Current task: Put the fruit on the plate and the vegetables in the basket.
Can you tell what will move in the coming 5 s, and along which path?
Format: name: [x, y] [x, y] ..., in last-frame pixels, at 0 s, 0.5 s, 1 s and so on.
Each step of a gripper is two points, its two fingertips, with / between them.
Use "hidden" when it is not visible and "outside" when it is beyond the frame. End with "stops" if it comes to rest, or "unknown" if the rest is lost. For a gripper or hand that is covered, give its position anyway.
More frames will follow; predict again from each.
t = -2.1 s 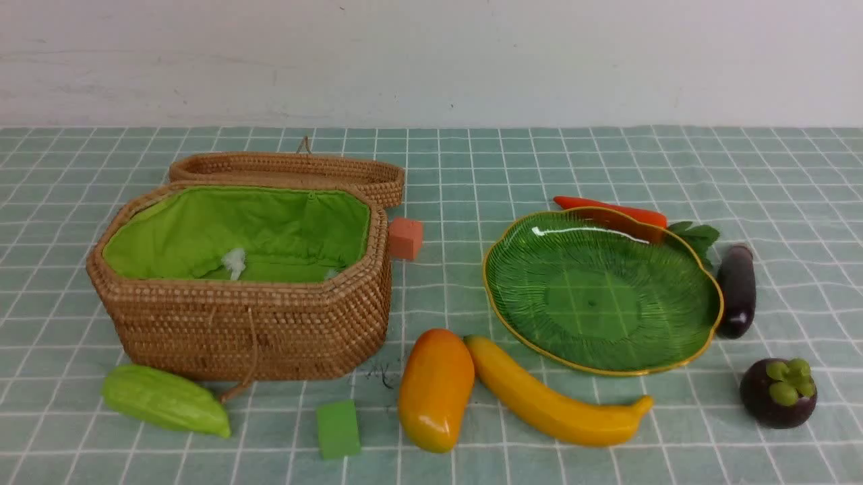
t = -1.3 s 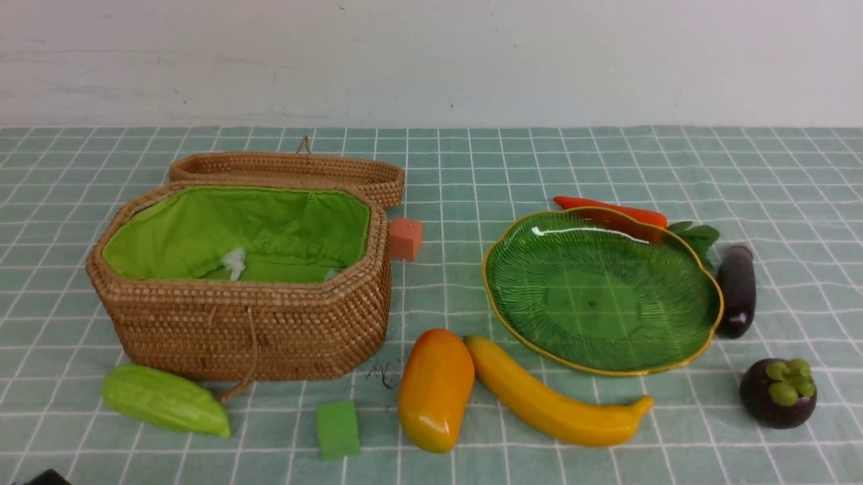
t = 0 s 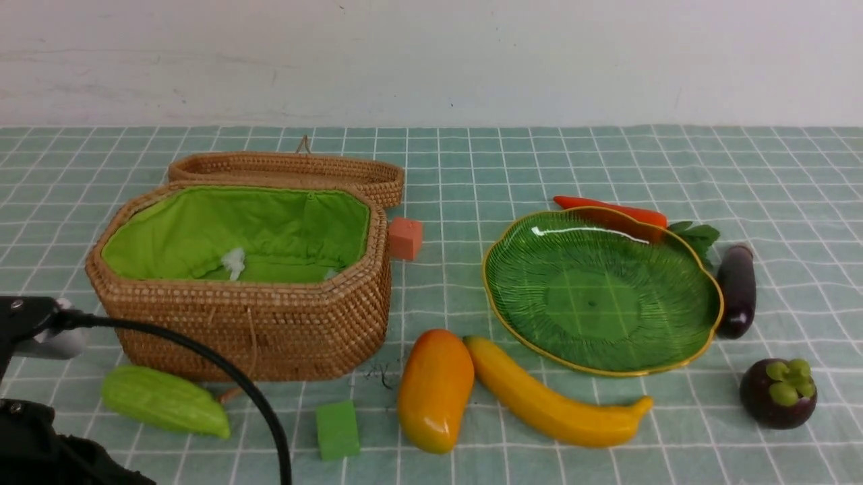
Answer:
green bitter gourd: [166, 400] [166, 400] [166, 400] [165, 403] [161, 412] [157, 389] [201, 205] hidden hidden hidden [243, 278]
robot's left gripper: outside [172, 450]/[172, 450] [178, 371]/[176, 425] [192, 376]/[169, 441] [188, 393]/[165, 443] [167, 414]/[148, 466] [187, 149]/[202, 205] [218, 145]/[244, 211] [314, 272]/[327, 277] [432, 401]/[483, 425] [413, 390]/[465, 417]

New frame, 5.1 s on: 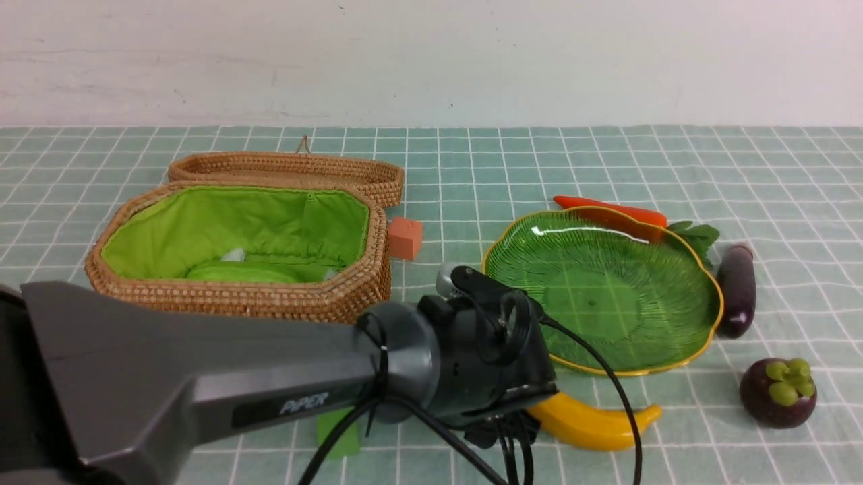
orange mango: hidden hidden [627, 257] [612, 307] [618, 315] [626, 320] stops
yellow banana: [557, 404] [557, 404] [557, 404] [557, 404] [557, 404] [557, 404] [554, 403] [552, 339] [562, 253] [580, 276] [587, 287]
robot's left gripper: [417, 392]/[462, 415] [403, 373]/[452, 394] [574, 278]/[624, 303] [575, 270]/[631, 310] [544, 311]/[552, 330] [590, 386]/[587, 447] [582, 416]/[577, 451] [598, 325]/[600, 365] [600, 228]/[623, 251] [593, 228]/[634, 266] [523, 123]/[527, 125]

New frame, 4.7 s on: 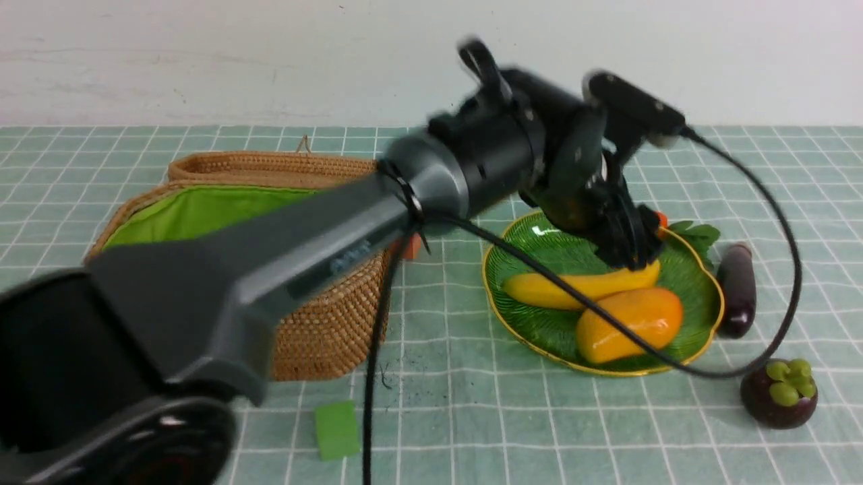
purple mangosteen: [778, 392] [778, 392] [781, 393] [784, 394] [713, 338] [622, 266] [584, 244] [577, 247] [589, 261] stops
purple eggplant: [736, 291] [736, 291] [736, 291] [736, 291] [736, 291] [736, 291] [736, 291] [737, 290] [747, 292] [642, 233] [467, 139]
robot's left gripper: [573, 206]/[625, 243] [452, 70]/[452, 70] [164, 406]/[164, 406] outside [155, 445]/[155, 445] [166, 400]/[166, 400] [166, 399]/[166, 399] [166, 397]/[166, 397] [168, 383]/[168, 383] [164, 404]/[164, 404] [39, 354]/[39, 354]
robot's right gripper: outside outside [797, 363]/[828, 359] [751, 365]/[824, 370] [744, 391]/[799, 393] [576, 231]/[618, 227] [601, 201]/[653, 201] [732, 254]/[778, 270] [710, 272]/[749, 286] [714, 210]/[747, 216] [268, 134]/[294, 113]

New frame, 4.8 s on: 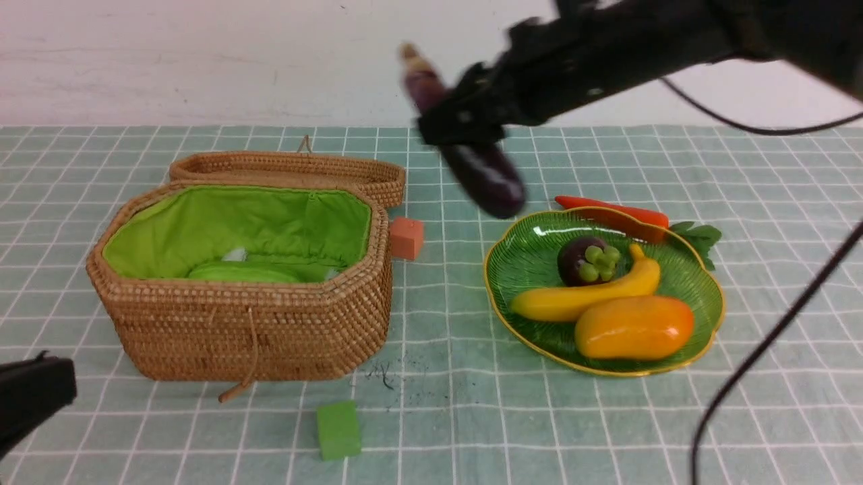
carrot with green leaves: [638, 221] [638, 221] [638, 221] [638, 221] [638, 221] [637, 217] [636, 213] [696, 151] [447, 114] [274, 208] [263, 266]
robot's left gripper: [64, 376]/[64, 376] [40, 348]/[40, 348] [66, 300]/[67, 300] [66, 299]/[66, 299] [68, 291]/[68, 291] [68, 290]/[69, 290] [68, 290]/[69, 290] [65, 296]/[67, 296] [25, 344]/[27, 344] [26, 347]/[28, 348] outside
robot's right gripper: [413, 129]/[436, 116] [212, 169]/[257, 128] [587, 81]/[609, 73] [698, 193]/[723, 181] [650, 208]/[671, 191] [640, 221]/[660, 204] [641, 228]/[656, 212] [695, 162]/[717, 150] [462, 91]/[483, 79] [259, 213]/[298, 177] [483, 74]/[516, 56]

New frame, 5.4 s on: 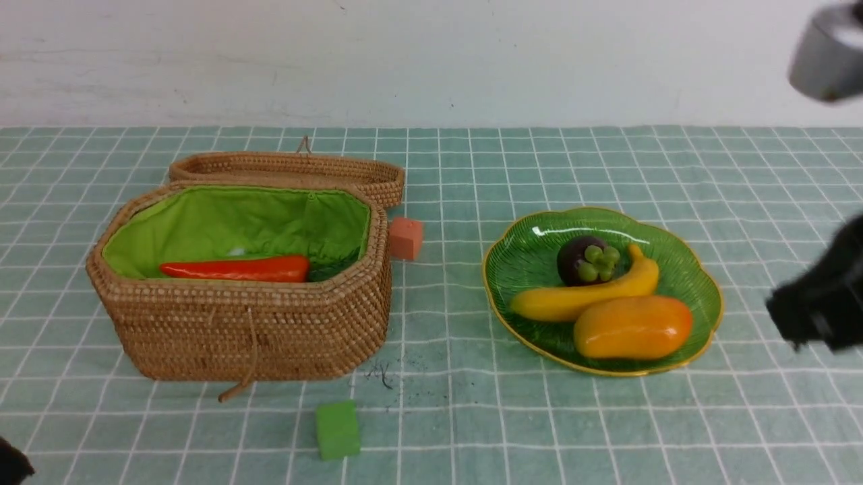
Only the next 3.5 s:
robot's left gripper: [2, 453]/[2, 453] outside outside outside outside outside outside outside
robot's right gripper: [769, 312]/[769, 312] outside outside outside stops

